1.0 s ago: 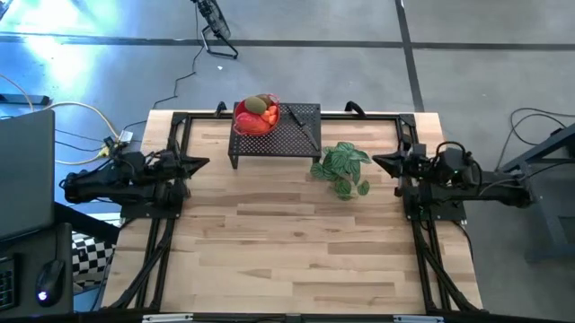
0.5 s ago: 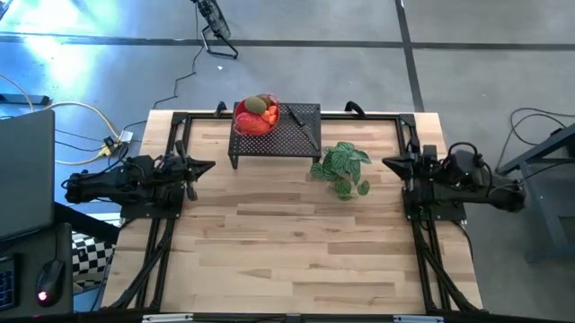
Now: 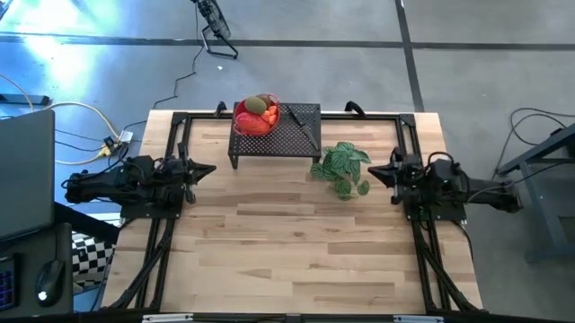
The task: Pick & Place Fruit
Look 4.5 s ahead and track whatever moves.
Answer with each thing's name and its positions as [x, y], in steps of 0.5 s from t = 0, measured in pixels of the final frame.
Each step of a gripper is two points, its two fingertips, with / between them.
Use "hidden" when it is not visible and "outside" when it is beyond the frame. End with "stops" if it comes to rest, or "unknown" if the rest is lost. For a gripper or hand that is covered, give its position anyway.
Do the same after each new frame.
robot's left gripper: [216, 167]/[216, 167] [217, 169]/[217, 169] [217, 169]/[217, 169] [217, 182]/[217, 182] [228, 189]/[228, 189] stops
robot's right gripper: [369, 169]/[369, 169] [362, 176]/[362, 176] stops

